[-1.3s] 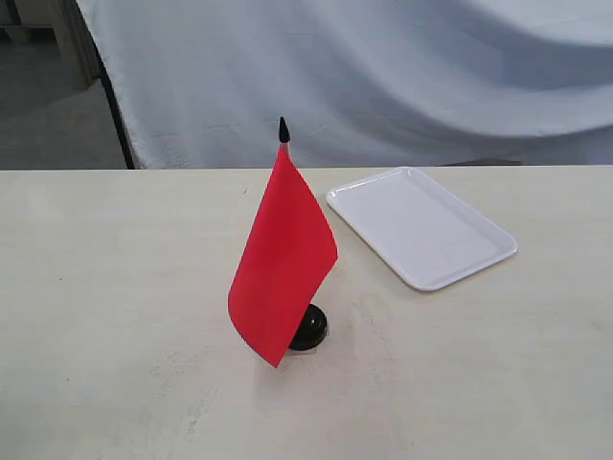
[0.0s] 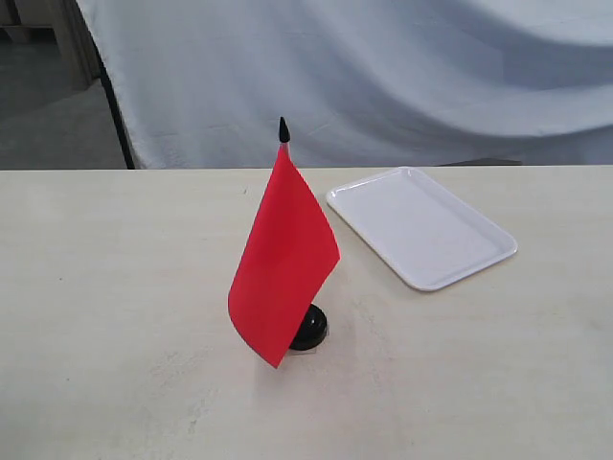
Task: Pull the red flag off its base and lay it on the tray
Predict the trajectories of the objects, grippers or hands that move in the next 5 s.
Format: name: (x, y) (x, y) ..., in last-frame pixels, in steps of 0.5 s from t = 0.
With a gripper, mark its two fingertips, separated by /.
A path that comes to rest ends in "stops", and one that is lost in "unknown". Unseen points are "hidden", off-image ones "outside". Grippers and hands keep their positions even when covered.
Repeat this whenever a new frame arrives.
red flag on pole: (282, 254) (282, 254) (280, 254) (278, 255) (270, 261) (259, 246) (253, 227) (286, 206) (290, 160) (389, 134) (432, 163)
robot's right gripper: outside outside (394, 234)/(394, 234) (300, 278)/(300, 277) (291, 277)/(322, 252) (301, 301)/(325, 273) (278, 312)/(302, 278) (269, 275)/(270, 274) (262, 249)/(263, 248) (415, 192)/(417, 191) (506, 206)/(508, 205)

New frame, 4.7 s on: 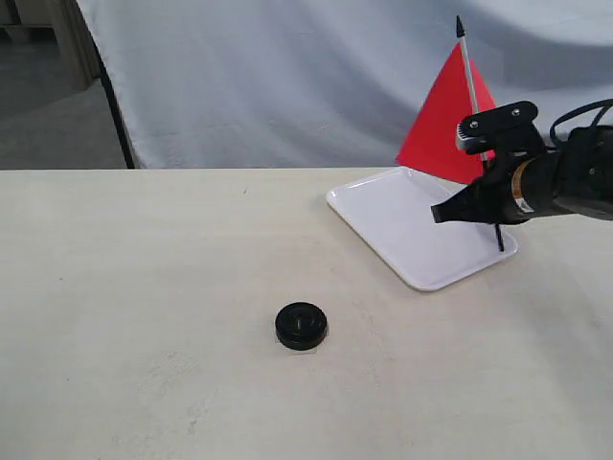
red flag on pole: (454, 129) (417, 186) (417, 209) (418, 220) stops
robot's right gripper: (471, 198)/(473, 198) (492, 213)/(494, 212) (461, 232)/(471, 225) (435, 243)/(480, 207) (453, 224)/(455, 223) (537, 263)/(537, 263) outside outside outside outside outside

